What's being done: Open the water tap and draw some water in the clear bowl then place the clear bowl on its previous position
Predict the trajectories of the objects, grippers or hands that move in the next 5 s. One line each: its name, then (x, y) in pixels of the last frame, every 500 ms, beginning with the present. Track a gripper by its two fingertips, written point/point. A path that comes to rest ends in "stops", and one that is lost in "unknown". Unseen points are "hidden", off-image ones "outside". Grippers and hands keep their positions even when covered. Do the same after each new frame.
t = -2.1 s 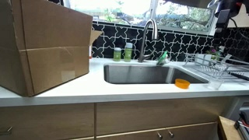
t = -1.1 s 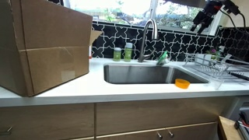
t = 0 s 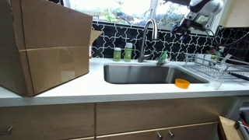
gripper: (179, 41)/(171, 39) (168, 46)/(160, 44) (163, 48)/(156, 47) (158, 49)/(153, 49) (156, 51)/(154, 51) (156, 51)/(154, 51) (156, 51)/(154, 51) (156, 51)/(154, 51) (156, 51)/(154, 51) (157, 51)/(154, 51) (161, 49)/(155, 48)

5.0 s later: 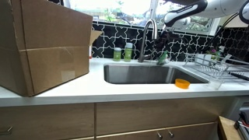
gripper: (161, 49)/(155, 48) (169, 46)/(162, 45) (187, 46)/(180, 43) (189, 46)/(181, 43) (202, 52)/(197, 51) (221, 65)/(217, 62) (222, 73)/(215, 71) (221, 76)/(215, 75) (222, 78)/(216, 77) (221, 80)/(217, 80) (219, 81)/(218, 81)

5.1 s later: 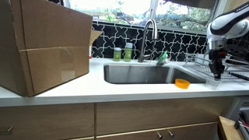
clear plastic bowl: (213, 83) (208, 71) (193, 59) (181, 55) (174, 55) (165, 56) (158, 55) (156, 55) (155, 55) stops
gripper: (218, 81)/(218, 81) (215, 70)/(214, 70) (199, 54)/(198, 54) (186, 53)/(186, 53) (181, 54)/(180, 54) (169, 56)/(168, 56) (164, 56)/(163, 55) (160, 56)/(159, 55) stops

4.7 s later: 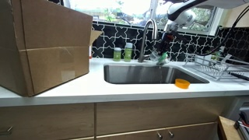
clear plastic bowl: (155, 56) (154, 57) (154, 58) (153, 59) (153, 59) (153, 59) (155, 61) (158, 63) (171, 68) (185, 71) (199, 75)
gripper: (160, 57)/(159, 57) (159, 58)/(158, 57) (158, 58)/(157, 58) (158, 59)/(157, 58) (158, 59)/(157, 59) (158, 59)/(157, 59) (158, 59)/(157, 59) (163, 63)/(162, 63) (175, 68)/(174, 68) (190, 69)/(189, 69) (204, 71)/(203, 71)

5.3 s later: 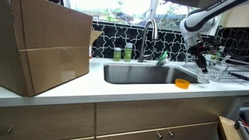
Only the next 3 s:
clear plastic bowl: (203, 77) (203, 81) stops
gripper: (206, 74)/(206, 74) (208, 76)/(208, 77) (206, 77)/(205, 78) (206, 76)/(203, 78) (202, 68)/(197, 71) (203, 52)/(197, 50) (200, 43)/(191, 39)

